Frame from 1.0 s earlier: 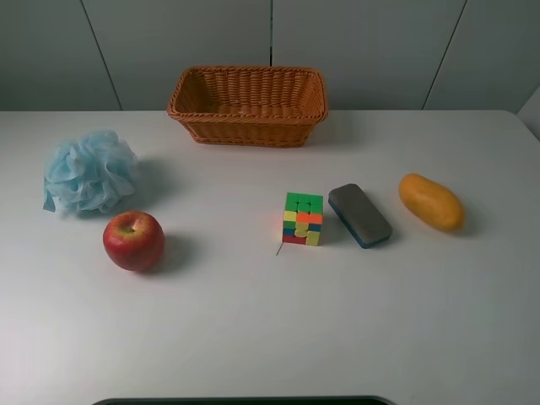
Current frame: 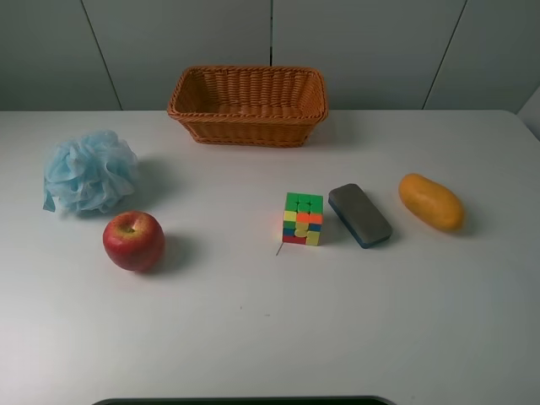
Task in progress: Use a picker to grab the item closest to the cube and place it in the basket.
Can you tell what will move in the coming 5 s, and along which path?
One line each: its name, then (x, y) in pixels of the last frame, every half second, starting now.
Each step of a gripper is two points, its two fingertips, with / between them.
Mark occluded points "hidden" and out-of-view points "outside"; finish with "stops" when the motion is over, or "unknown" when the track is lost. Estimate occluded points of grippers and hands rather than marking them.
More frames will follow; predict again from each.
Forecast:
grey and blue board eraser: (360, 216) (360, 216) (360, 216) (360, 216) (360, 216) (360, 217) (354, 220) (348, 176) (332, 55) (282, 27) (250, 58)
black robot gripper: outside (396, 165)/(446, 143) (337, 197)/(387, 173) (336, 212)/(387, 187) (334, 227)/(387, 202) (336, 236)/(383, 212) (343, 232)/(373, 216) (343, 232)/(373, 216) outside (231, 51)/(262, 40) (231, 66)/(262, 56)

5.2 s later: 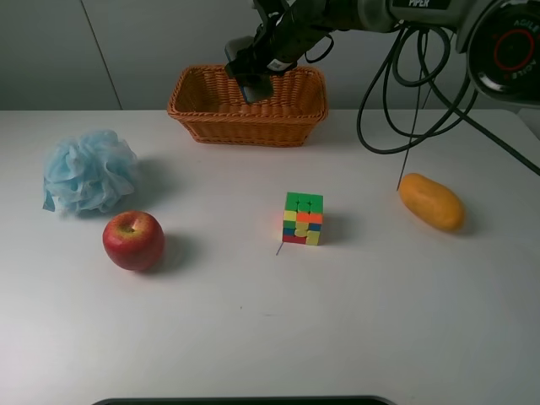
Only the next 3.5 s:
grey and blue board eraser: (249, 69) (248, 97) (246, 115) stops

